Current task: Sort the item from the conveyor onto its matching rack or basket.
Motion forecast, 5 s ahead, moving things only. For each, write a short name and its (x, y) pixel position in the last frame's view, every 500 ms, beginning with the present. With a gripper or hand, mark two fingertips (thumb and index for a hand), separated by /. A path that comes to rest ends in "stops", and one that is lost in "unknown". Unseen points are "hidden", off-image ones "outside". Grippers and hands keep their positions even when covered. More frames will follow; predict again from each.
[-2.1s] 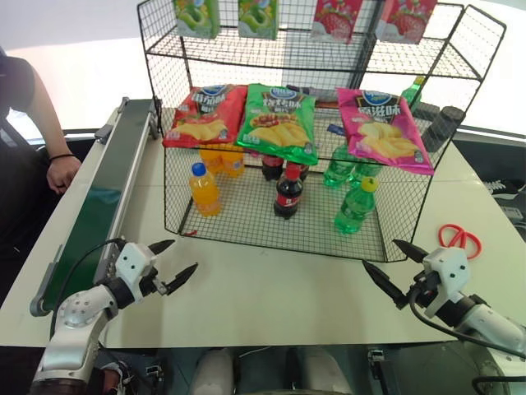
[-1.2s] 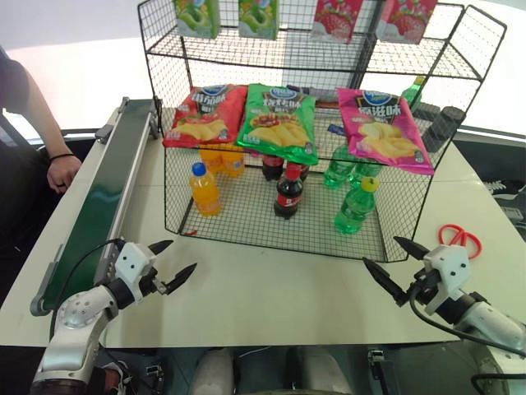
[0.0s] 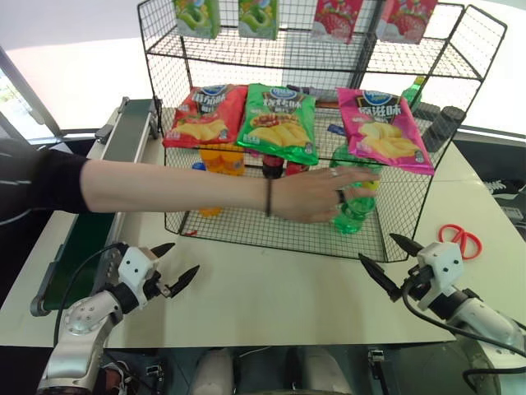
green soda bottle with yellow cap: (356, 207) (344, 212) (251, 167) (160, 109) (121, 90) (116, 102) (110, 115) (103, 129) (93, 146) (83, 166) (73, 185)
left gripper: (175, 244)/(200, 265) (179, 238)/(203, 259) (170, 224)/(197, 243) (156, 210)/(188, 224) (126, 201)/(160, 209) (110, 201)/(144, 205) (94, 200)/(129, 201) (85, 198)/(121, 198) (81, 198)/(116, 198) (78, 198)/(112, 198) (72, 196)/(104, 195)
right gripper: (358, 253)/(390, 234) (355, 251)/(386, 233) (350, 248)/(380, 229) (345, 244)/(375, 225) (331, 246)/(359, 224) (302, 261)/(325, 233) (273, 276)/(292, 241) (261, 280)/(279, 244) (260, 277)/(278, 241) stops
human hand: (339, 212)/(380, 177) (338, 215)/(356, 206) (245, 161)/(257, 150) (146, 95)/(157, 88) (108, 67)/(118, 63) outside outside outside outside outside outside

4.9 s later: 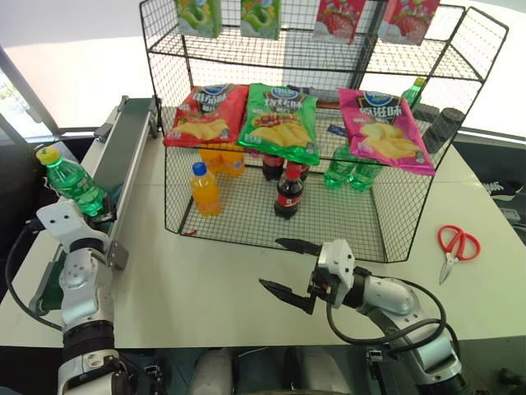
green soda bottle with yellow cap: (75, 183) (65, 197) (99, 160) (242, 217) (277, 230) (283, 234) (303, 225) (359, 205) stops
left gripper: (73, 195)/(108, 195) (65, 199)/(90, 196) (102, 170)/(133, 168) (239, 216)/(261, 237) (275, 225)/(284, 258) (280, 228)/(290, 260) (275, 227)/(285, 265) (261, 222)/(275, 258) (257, 221)/(272, 256) (234, 224)/(251, 254) (211, 227)/(230, 252)
right gripper: (258, 280)/(275, 240) (258, 281)/(275, 240) (260, 276)/(275, 236) (264, 253)/(281, 214) (265, 254)/(284, 216) (266, 247)/(288, 219) (287, 230)/(310, 208) (344, 199)/(374, 195) (352, 193)/(381, 192) (356, 214)/(388, 207) (361, 235)/(394, 222)
human hand: outside outside outside outside outside outside outside (2, 211)/(9, 219) (31, 197)/(35, 207) (20, 206)/(24, 215) (9, 215)/(12, 224)

